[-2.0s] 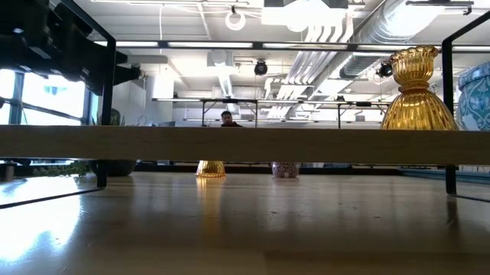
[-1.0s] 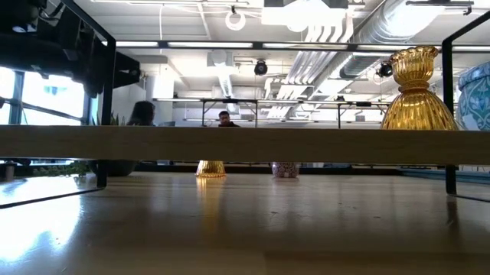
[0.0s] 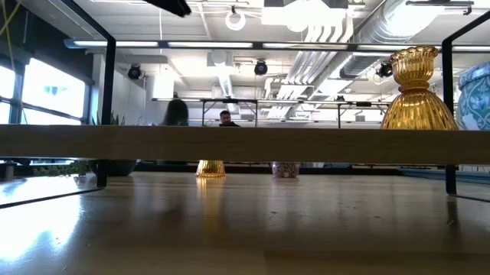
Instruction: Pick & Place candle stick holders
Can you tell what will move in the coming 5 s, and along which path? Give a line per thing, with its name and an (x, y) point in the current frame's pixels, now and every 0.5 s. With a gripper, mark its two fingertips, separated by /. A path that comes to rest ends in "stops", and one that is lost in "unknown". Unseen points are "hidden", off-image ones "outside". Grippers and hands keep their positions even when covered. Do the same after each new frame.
amber ribbed glass candlestick holder: (211, 157) (211, 157) (211, 157) (211, 157) (211, 157) (208, 149) (204, 136) (199, 123) (209, 103) (228, 78) (245, 79)
left gripper: (183, 17)/(191, 12) (200, 79)/(203, 76) (208, 121)/(211, 119) (215, 130)/(218, 127) (212, 144)/(216, 142) (207, 141)/(213, 141) (203, 126)/(210, 129) (199, 112)/(208, 116) (206, 88)/(219, 95) (221, 57)/(240, 68) (237, 53)/(261, 68)

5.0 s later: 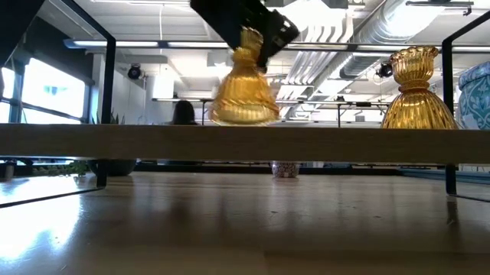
amber ribbed glass candlestick holder: (245, 79) (269, 86) (276, 91) stops
left gripper: (237, 53)/(261, 68) (258, 60)/(283, 76) (265, 66)/(291, 83) (271, 52)/(302, 79) (268, 17)/(295, 45) (266, 18)/(291, 42) (267, 47)/(291, 66) (268, 77)/(292, 89) (270, 99)/(291, 107) (272, 119)/(290, 124) (276, 139)/(292, 142)

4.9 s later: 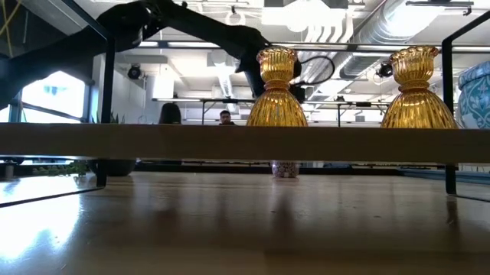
left gripper: (276, 137)/(292, 140) (279, 150)/(293, 151) (281, 154)/(291, 154) (282, 155)/(290, 155) (282, 155)/(289, 155) (282, 155)/(291, 155) (282, 154)/(293, 154) (280, 151)/(295, 152) (277, 137)/(295, 140) (272, 109)/(282, 116) (264, 53)/(259, 74)

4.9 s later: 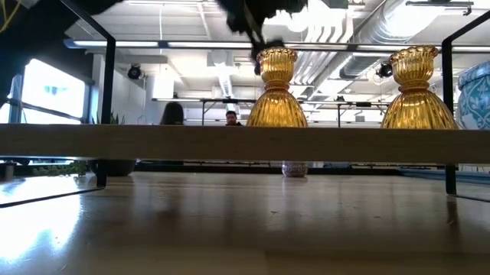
left gripper: (264, 53)/(259, 74) outside outside outside outside outside outside outside outside outside (312, 25)/(306, 46)
right gripper: outside outside outside (286, 76)/(305, 85) (280, 89)/(302, 95) (270, 109)/(298, 113) (267, 126)/(301, 130) (273, 139)/(302, 141) (276, 143)/(303, 145) (277, 144)/(303, 146) (279, 146)/(304, 147)

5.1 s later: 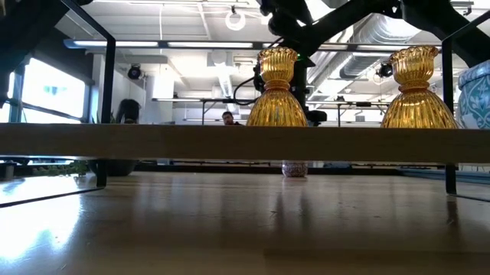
right gripper: (279, 146)/(304, 147) (279, 146)/(304, 147) (281, 146)/(306, 147) (284, 153)/(307, 155) (285, 163)/(309, 163) (287, 172)/(311, 170) stops

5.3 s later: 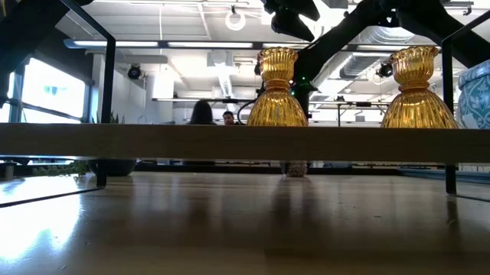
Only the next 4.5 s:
pink patterned glass candle holder: (296, 163) (296, 163) (296, 163) (294, 163) (293, 163) (293, 163) (293, 163) (290, 163) (282, 163) (274, 163)
right gripper: (284, 174)/(307, 173) (285, 174)/(307, 173) (285, 175)/(307, 173) (283, 175)/(306, 173) (282, 175)/(304, 173) (282, 175)/(304, 173) (282, 176)/(303, 173) (279, 175)/(300, 173) (271, 175)/(292, 173) (263, 174)/(284, 173)

